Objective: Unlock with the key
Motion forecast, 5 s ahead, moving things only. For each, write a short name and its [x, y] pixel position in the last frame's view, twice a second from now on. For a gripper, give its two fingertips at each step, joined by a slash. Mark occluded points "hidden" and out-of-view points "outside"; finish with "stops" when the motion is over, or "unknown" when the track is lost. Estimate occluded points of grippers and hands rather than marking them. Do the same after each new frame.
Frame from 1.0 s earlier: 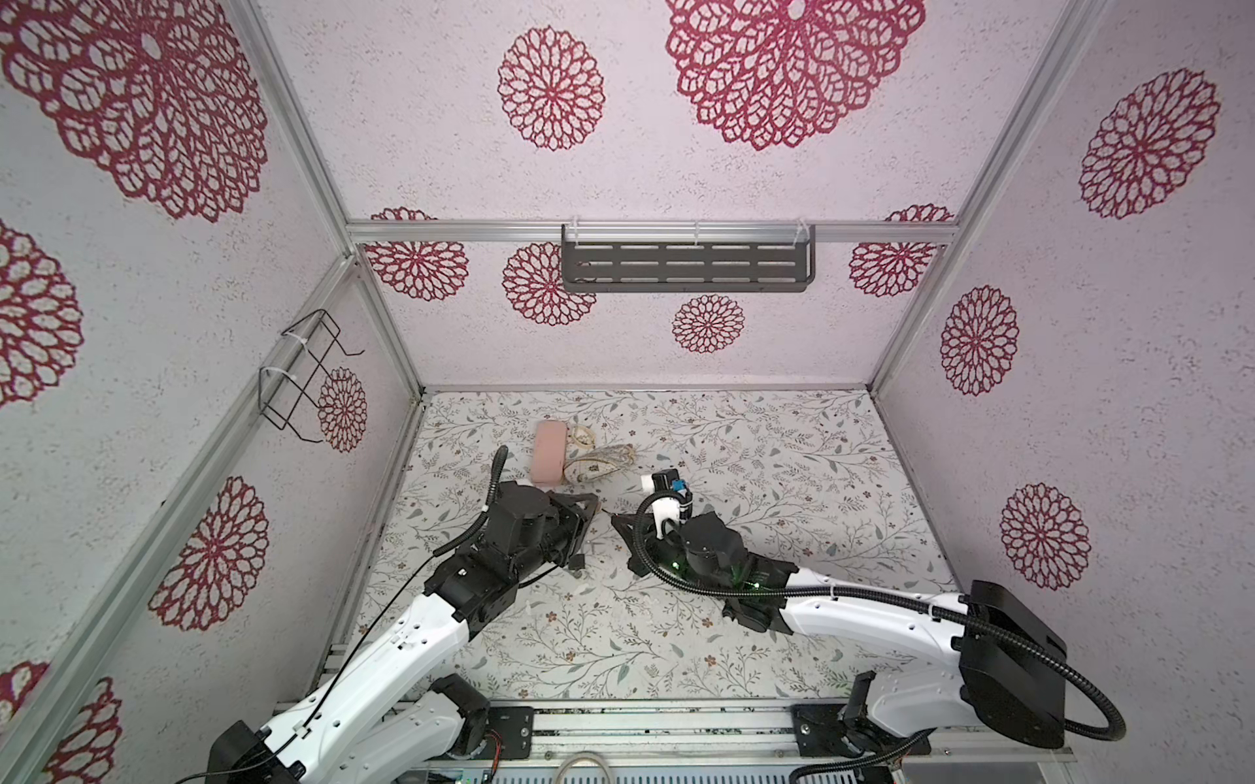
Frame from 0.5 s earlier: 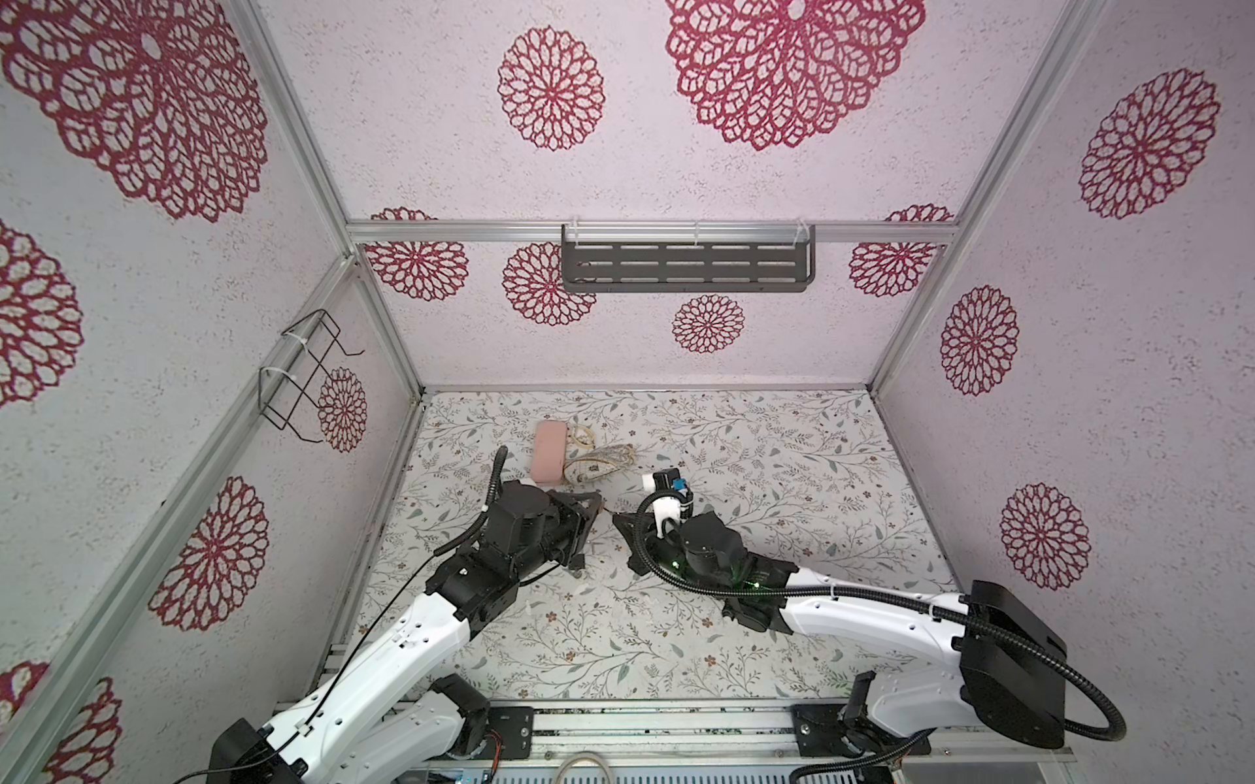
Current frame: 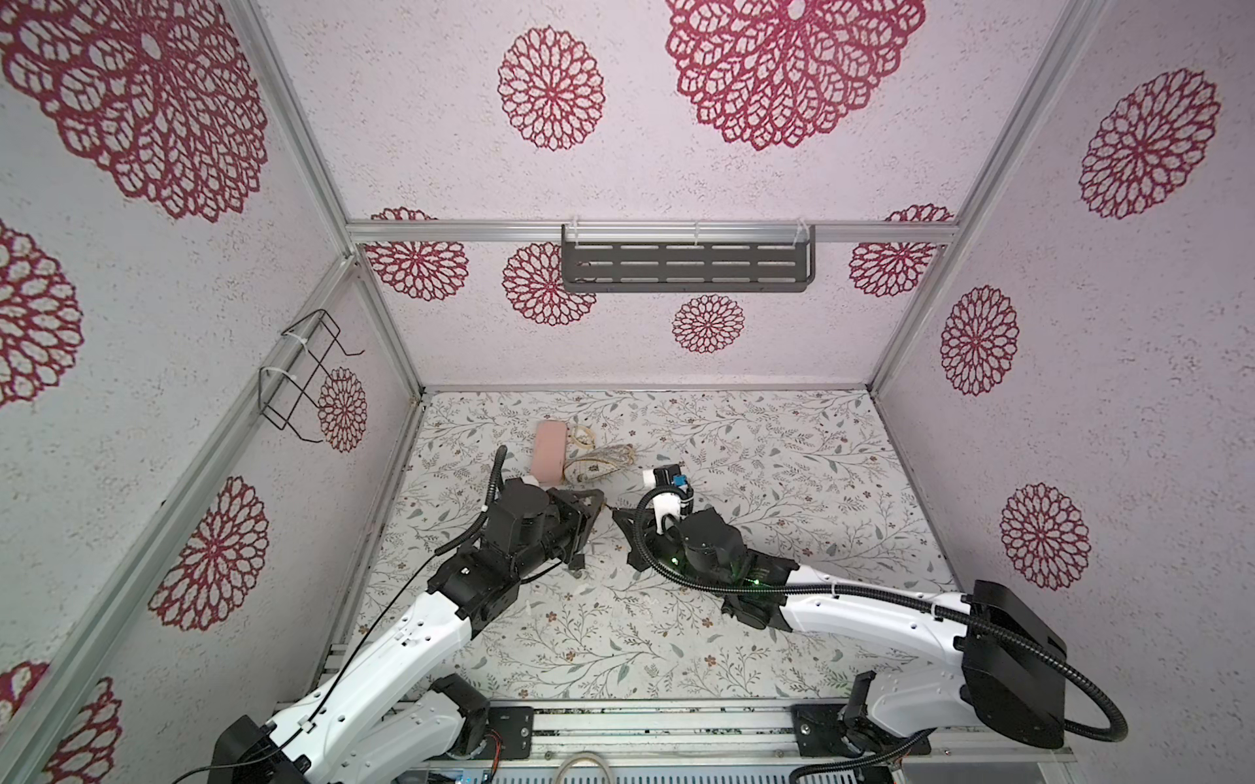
small brass padlock: [598, 502] [598, 494] [598, 484] [604, 481] [606, 482] [602, 482] hidden [645, 502] stops
small silver key: [608, 510] [606, 502] [606, 490] [612, 486] [614, 488] [610, 488] hidden [653, 500] stops
robot's left gripper: [598, 506]/[601, 494] [599, 501]/[602, 490] [602, 490]/[605, 478] [609, 487]/[612, 476] [610, 486]/[614, 476] [593, 481]/[600, 472] [599, 478]/[612, 479] [637, 503]/[648, 509] stops
robot's right gripper: [613, 511]/[614, 511] [609, 504]/[609, 503] [607, 489]/[607, 489] [614, 488]/[615, 488] [616, 488]/[617, 488] [626, 486]/[636, 488] [665, 484]/[691, 482] [665, 500]/[697, 491] [649, 491]/[684, 480] [651, 480]/[688, 470] [655, 480]/[691, 468]

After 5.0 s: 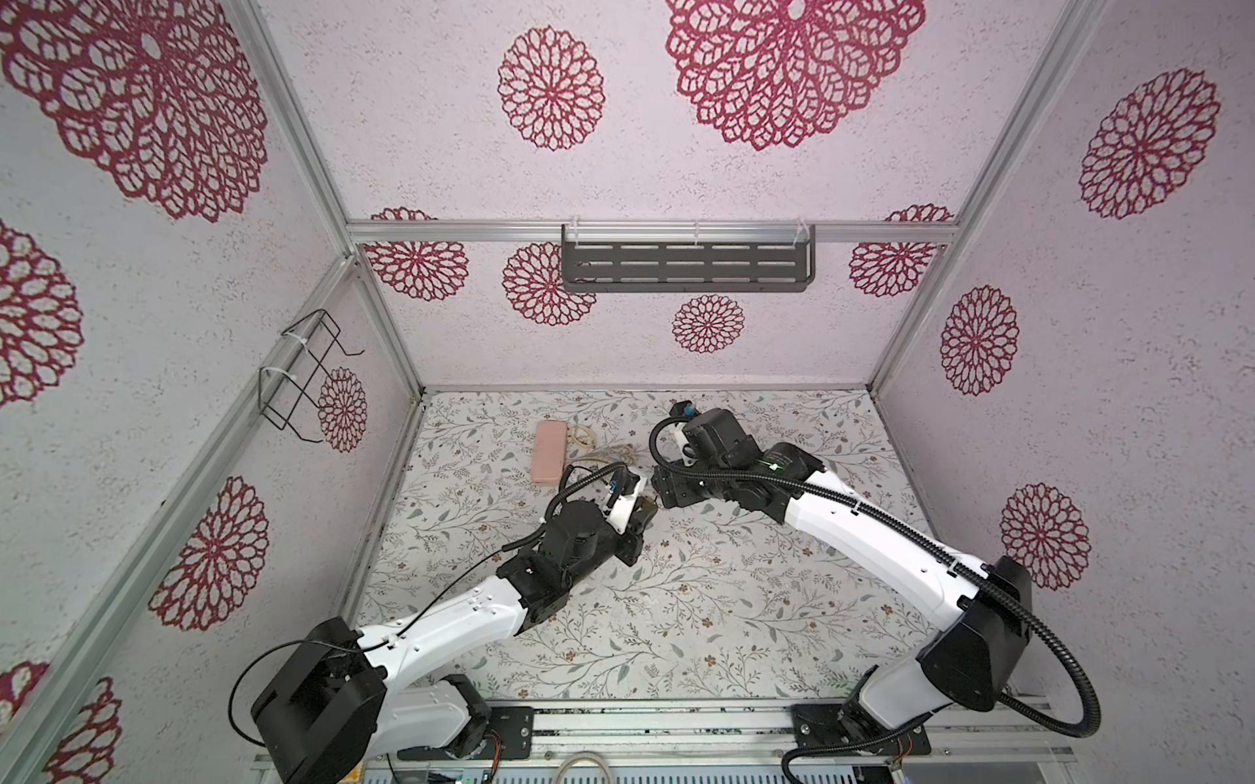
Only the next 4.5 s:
small brass padlock: [649, 502] [651, 508] hidden hidden hidden hidden [651, 557] stops
small silver key: [657, 496] [657, 502] hidden hidden hidden hidden [647, 566] stops
robot's left gripper: [645, 502]/[656, 510] [645, 504]/[656, 511] [641, 502]/[652, 509] [647, 526]/[658, 531] [647, 554]/[659, 558] [647, 555]/[658, 559] [628, 530]/[669, 539] [426, 496]/[479, 472] [424, 501]/[475, 485] [425, 487]/[475, 473]
robot's right gripper: [655, 480]/[691, 468] [660, 486]/[696, 474] [674, 492]/[712, 481] [721, 508]/[758, 509] [737, 502]/[769, 510] [744, 499]/[776, 508] [767, 483]/[803, 496] [861, 499]/[908, 525] [821, 493]/[869, 502] [807, 491]/[855, 495]

